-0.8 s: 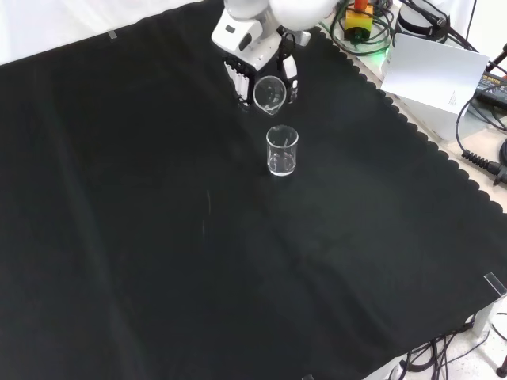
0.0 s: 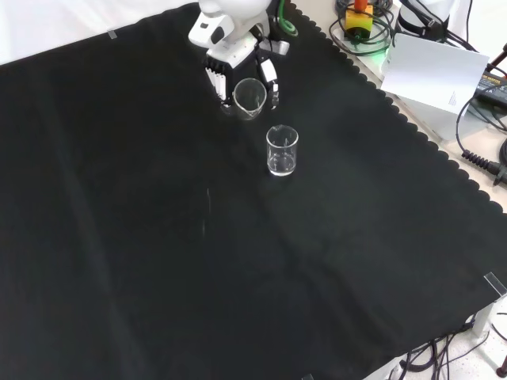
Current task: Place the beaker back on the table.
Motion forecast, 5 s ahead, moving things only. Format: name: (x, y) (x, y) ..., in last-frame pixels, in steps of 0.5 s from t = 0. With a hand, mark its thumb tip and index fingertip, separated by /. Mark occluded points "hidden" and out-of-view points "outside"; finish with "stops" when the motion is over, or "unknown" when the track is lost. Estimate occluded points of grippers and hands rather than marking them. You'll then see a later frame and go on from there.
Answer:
clear glass beaker: (250, 99) (236, 117) (225, 133) (222, 142) (220, 146) (219, 148) (218, 151) (216, 153) stops
white five-fingered robot hand: (274, 104)/(229, 110) (261, 121)/(216, 128) (250, 137)/(205, 144) (246, 145)/(203, 152) (244, 148)/(201, 155) (243, 151)/(200, 158) (242, 153)/(198, 160) (242, 154)/(196, 162) (238, 150)/(193, 158) (236, 144)/(190, 151) (238, 135)/(185, 142)

